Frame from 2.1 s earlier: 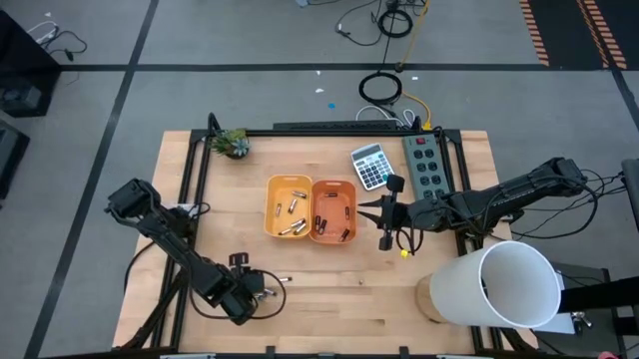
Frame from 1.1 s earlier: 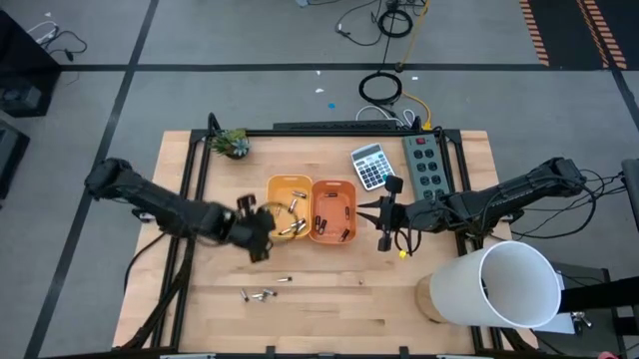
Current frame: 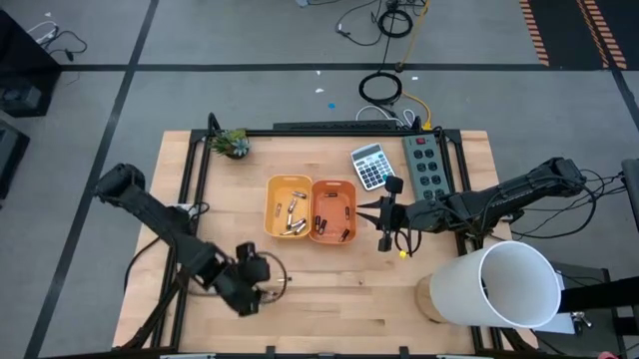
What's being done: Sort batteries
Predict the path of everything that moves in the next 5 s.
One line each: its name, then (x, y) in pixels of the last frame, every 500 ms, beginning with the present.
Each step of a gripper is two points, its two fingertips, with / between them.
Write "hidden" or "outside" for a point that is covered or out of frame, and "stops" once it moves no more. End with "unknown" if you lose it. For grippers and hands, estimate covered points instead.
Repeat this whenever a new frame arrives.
silver battery: (263, 297) hidden hidden hidden hidden hidden hidden hidden (287, 211) stops
robot's left gripper: (268, 271)/(269, 290) (264, 287)/(264, 306) (265, 289)/(264, 308) (266, 289)/(267, 307) (267, 290)/(267, 307) (267, 298)/(267, 302) (272, 271)/(273, 275) (286, 216)/(288, 220) (290, 224)/(292, 241) (275, 280)/(272, 297) (275, 281)/(273, 297)

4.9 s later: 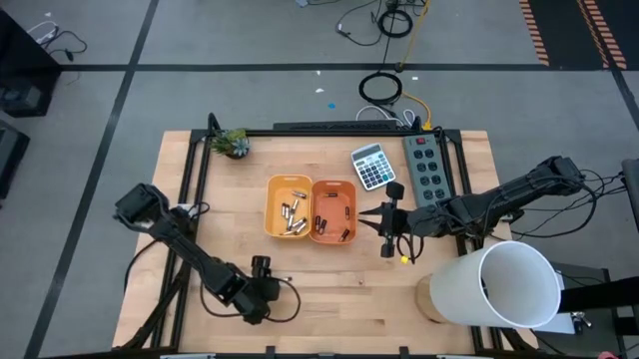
silver battery: (285, 279) (285, 279) (285, 279) (285, 279) (285, 279) (285, 279) (285, 279) hidden hidden hidden (297, 213)
robot's left gripper: (275, 281)/(272, 297) (272, 293)/(272, 294) (274, 290)/(273, 291) (287, 244)/(287, 245) (287, 216)/(288, 218) (290, 217)/(292, 228) (289, 262)/(290, 274) (288, 275)/(288, 287) (288, 279)/(288, 281) (289, 237)/(289, 239) (287, 209)/(290, 224)

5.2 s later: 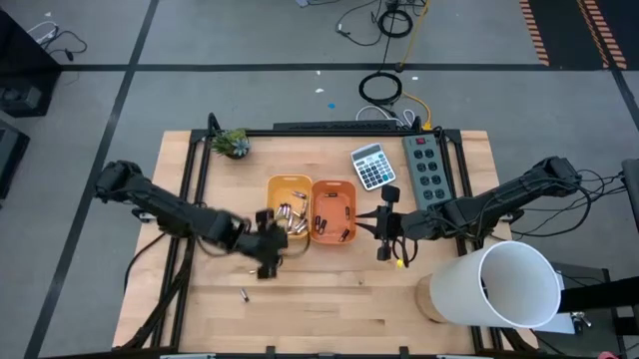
silver battery: (257, 270) hidden hidden hidden hidden hidden (281, 209) stops
silver battery: (245, 295) hidden hidden (245, 295) (245, 295) (245, 295) (245, 295) hidden hidden hidden (283, 226)
robot's left gripper: (286, 237)/(287, 252) (262, 265)/(263, 277) (259, 268)/(259, 275) (273, 257)/(273, 259) (287, 205)/(288, 207) (294, 206)/(298, 223) (247, 272)/(246, 287) (245, 287)/(240, 297) (245, 295)/(244, 297) (263, 276)/(263, 277) (283, 225)/(283, 225)

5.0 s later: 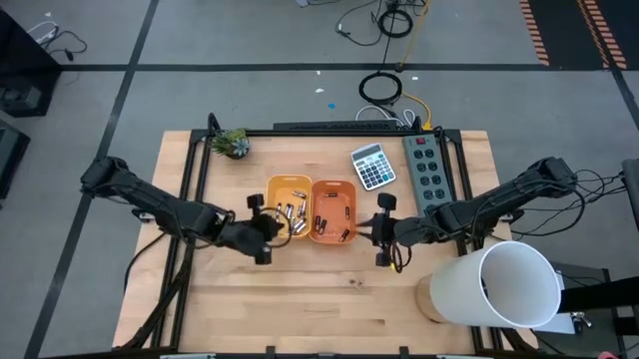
white lamp with wooden base: (491, 285) (503, 302) (498, 288) (494, 281) stops
silver battery: (291, 225) hidden hidden (291, 225) (291, 225) (289, 223) (283, 218) stops
silver battery: (283, 226) hidden (297, 224) (297, 224) (297, 224) (294, 222) stops
silver battery: (360, 282) (360, 282) hidden hidden hidden hidden hidden (294, 227) hidden (296, 205) (297, 204)
black battery: (344, 235) (344, 235) (344, 235) (344, 235) (344, 235) (340, 231) (334, 223) hidden (344, 236) (344, 236) hidden
robot's left gripper: (283, 225)/(283, 225) (304, 231)/(305, 245) (311, 246)/(312, 261) (309, 248)/(310, 264) (307, 248)/(308, 264) (305, 250)/(306, 266) (293, 248)/(295, 265) (285, 247)/(288, 262) (276, 231)/(283, 245) (280, 239)/(286, 254) (283, 242)/(288, 257)
robot's right gripper: (354, 230)/(355, 225) (365, 292)/(364, 285) (361, 295)/(360, 286) (359, 286)/(359, 277) (360, 288)/(360, 279) (355, 280)/(355, 279) (312, 263)/(312, 263) (291, 212)/(291, 212) (286, 199)/(287, 193) (312, 242)/(311, 232) (349, 252)/(349, 244)

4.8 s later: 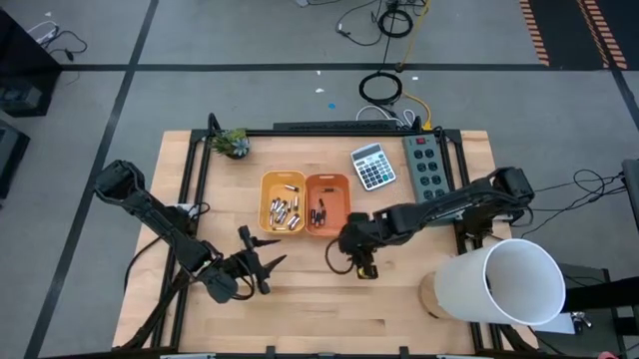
robot's right gripper: (346, 260)/(344, 252) (350, 256)/(351, 245) (348, 249)/(350, 240) (353, 239)/(355, 234) (352, 235)/(353, 233) (348, 238)/(349, 235) (347, 239)/(348, 230) (346, 237)/(347, 229) (346, 244)/(347, 236) (344, 252)/(344, 244) (342, 256)/(342, 248)

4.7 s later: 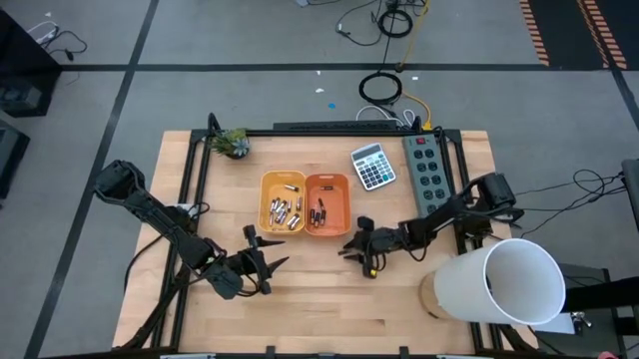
black battery: (343, 252) hidden hidden hidden hidden hidden (323, 223) stops
robot's left gripper: (285, 242)/(289, 257) (285, 243)/(289, 258) (285, 243)/(289, 258) (285, 243)/(289, 258) (282, 238)/(287, 253) (283, 228)/(289, 242) (280, 222)/(287, 236) (261, 208)/(266, 217) (258, 194)/(258, 194) (248, 188)/(249, 188) (242, 192)/(243, 192)
robot's right gripper: (343, 256)/(343, 248) (343, 254)/(343, 253) (337, 265)/(337, 264) (336, 259)/(335, 258) (340, 250)/(340, 249) (330, 207)/(331, 206) (319, 209)/(319, 197) (347, 179)/(349, 169) (376, 169)/(377, 163) (392, 174)/(393, 170) (401, 176)/(402, 173)

